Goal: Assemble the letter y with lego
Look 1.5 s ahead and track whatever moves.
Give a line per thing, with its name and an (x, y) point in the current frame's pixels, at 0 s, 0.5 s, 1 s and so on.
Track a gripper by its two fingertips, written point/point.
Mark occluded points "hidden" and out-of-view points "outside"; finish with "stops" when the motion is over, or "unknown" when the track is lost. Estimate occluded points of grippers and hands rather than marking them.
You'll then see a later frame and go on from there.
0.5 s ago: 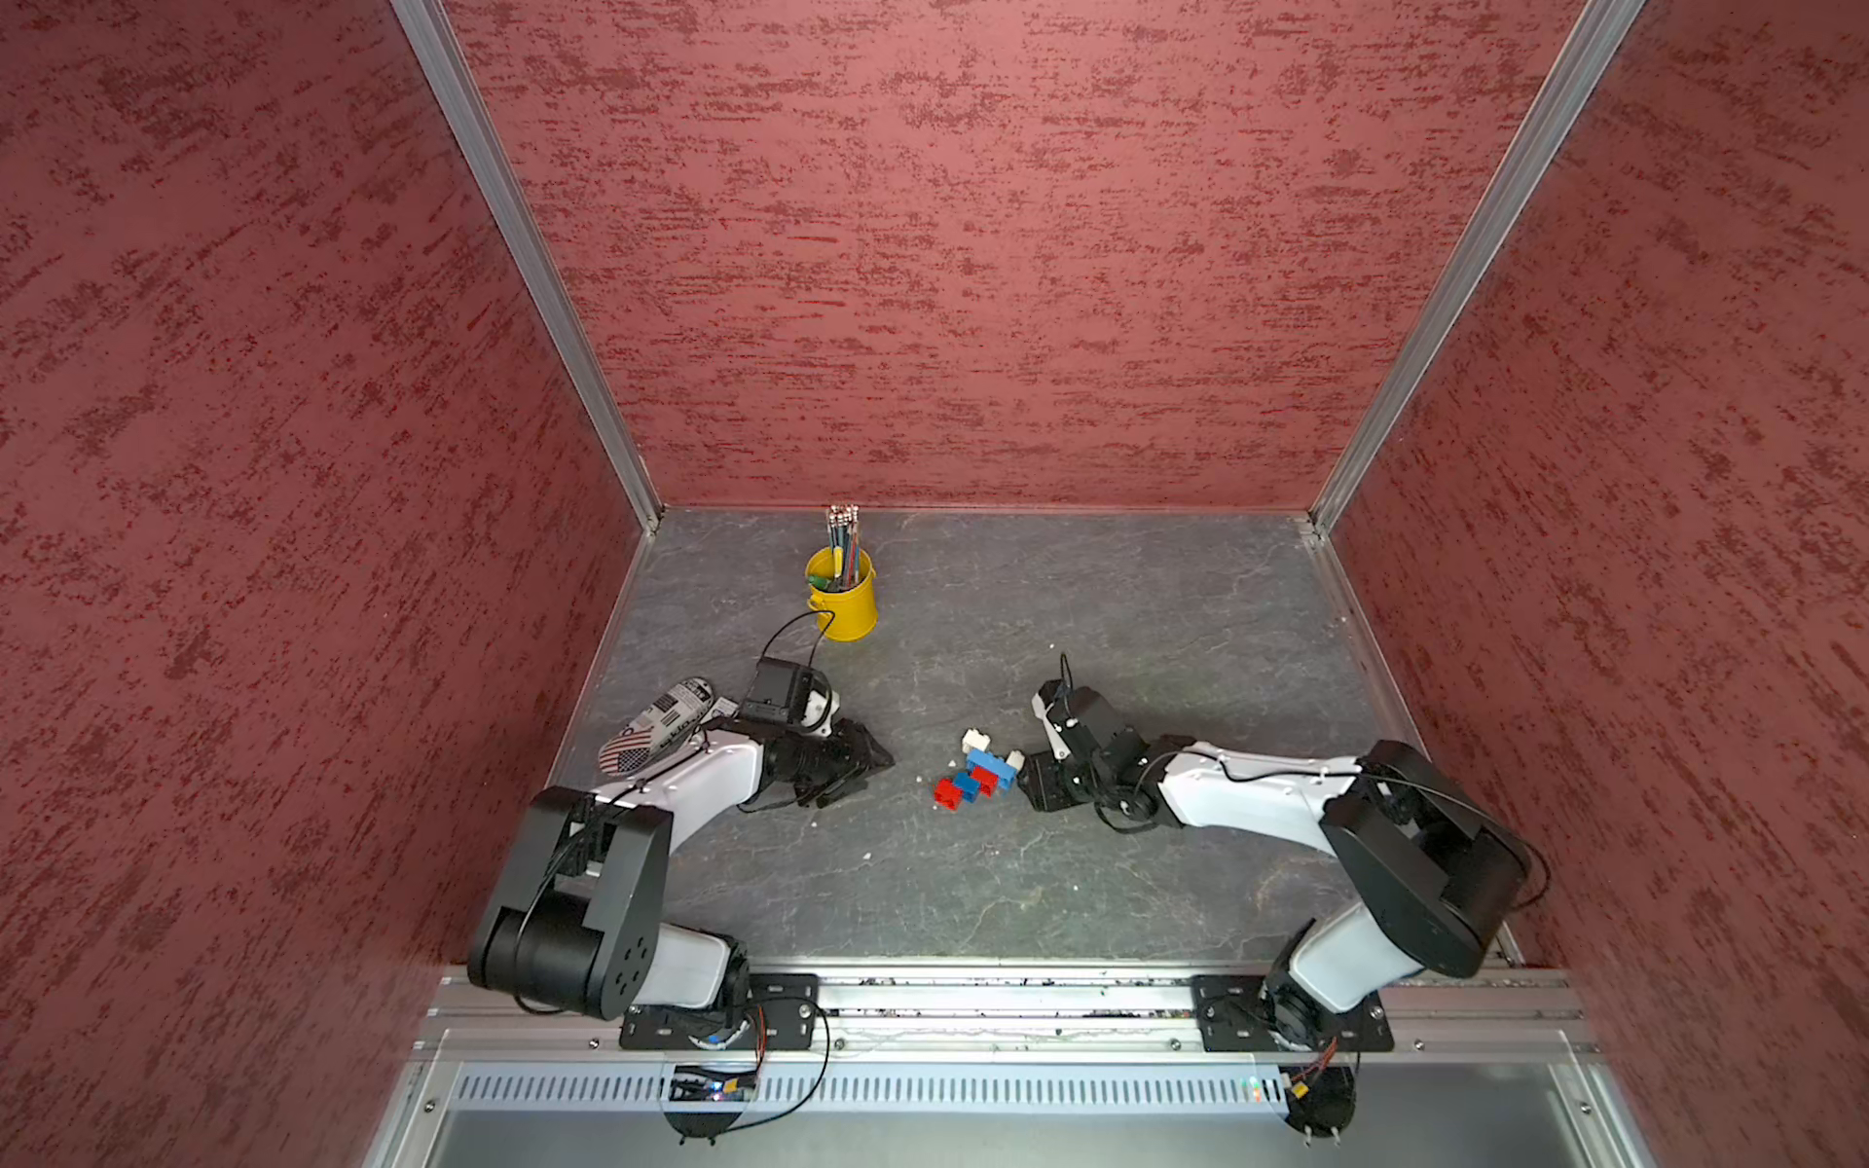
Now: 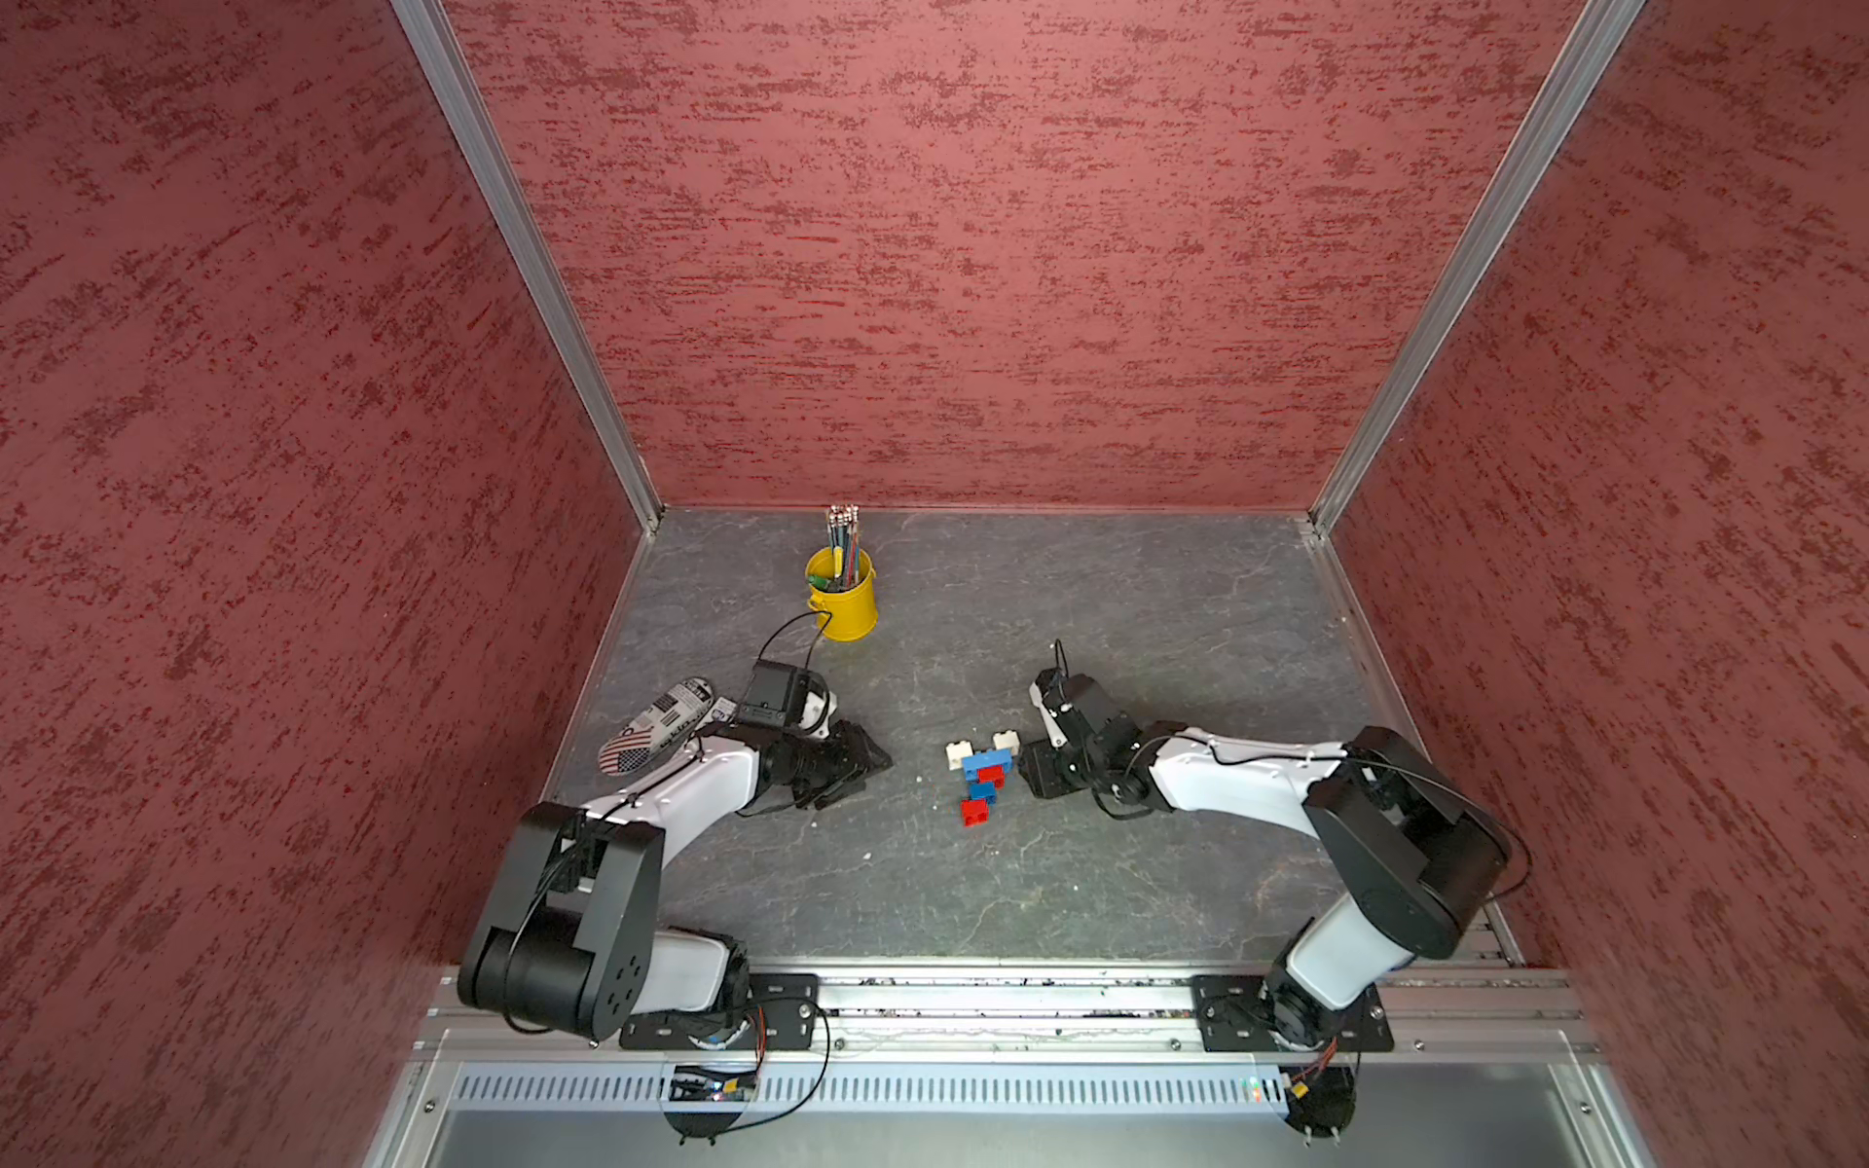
robot's left gripper: (864, 782)/(891, 763) (866, 778)/(894, 759) (834, 673)/(892, 649) (741, 640)/(812, 632)
robot's right gripper: (1020, 768)/(1053, 760) (1028, 759)/(1066, 751) (1079, 630)/(1147, 631) (1206, 620)/(1282, 640)

